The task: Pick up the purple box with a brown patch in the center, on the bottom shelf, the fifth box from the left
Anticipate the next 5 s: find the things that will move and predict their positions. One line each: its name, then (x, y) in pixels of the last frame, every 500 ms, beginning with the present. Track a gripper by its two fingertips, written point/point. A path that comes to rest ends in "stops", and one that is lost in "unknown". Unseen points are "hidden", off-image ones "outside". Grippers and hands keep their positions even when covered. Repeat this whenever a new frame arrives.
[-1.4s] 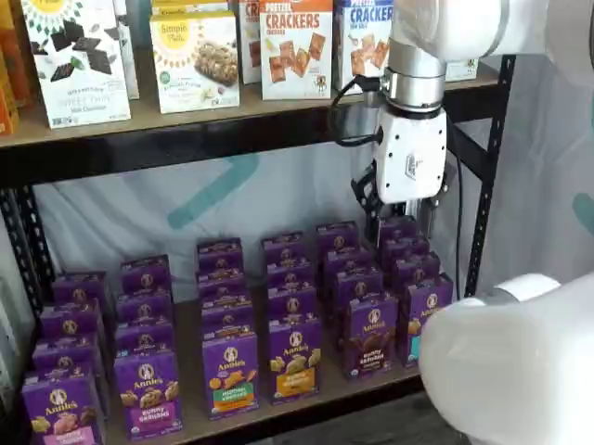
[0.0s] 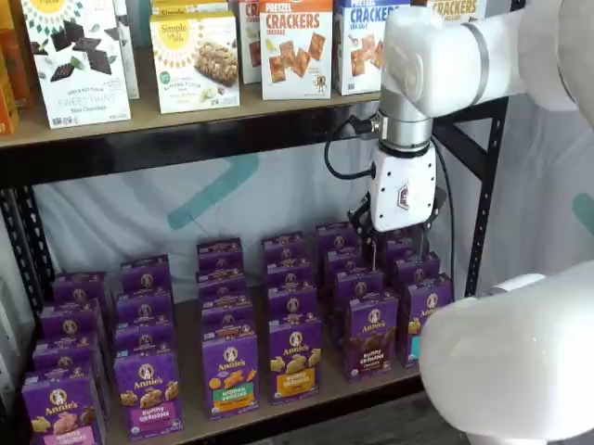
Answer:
white gripper with black fingers: (373, 272)/(420, 261) (370, 286)/(415, 277) (366, 294)/(412, 284) (370, 300)/(415, 289) (368, 309)/(412, 298) (365, 312)/(407, 302) (361, 316)/(402, 307) (360, 319)/(400, 309) (360, 323)/(399, 313) (362, 326)/(400, 317) (362, 328)/(399, 319)

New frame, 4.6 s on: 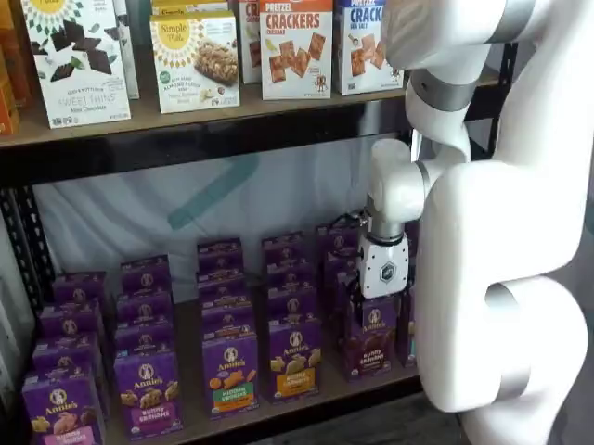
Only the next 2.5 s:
white gripper with black fingers: (362, 326)/(400, 317) (362, 328)/(399, 318) (361, 325)/(398, 316) (359, 321)/(395, 313) (359, 317)/(396, 309) (360, 313)/(396, 305)

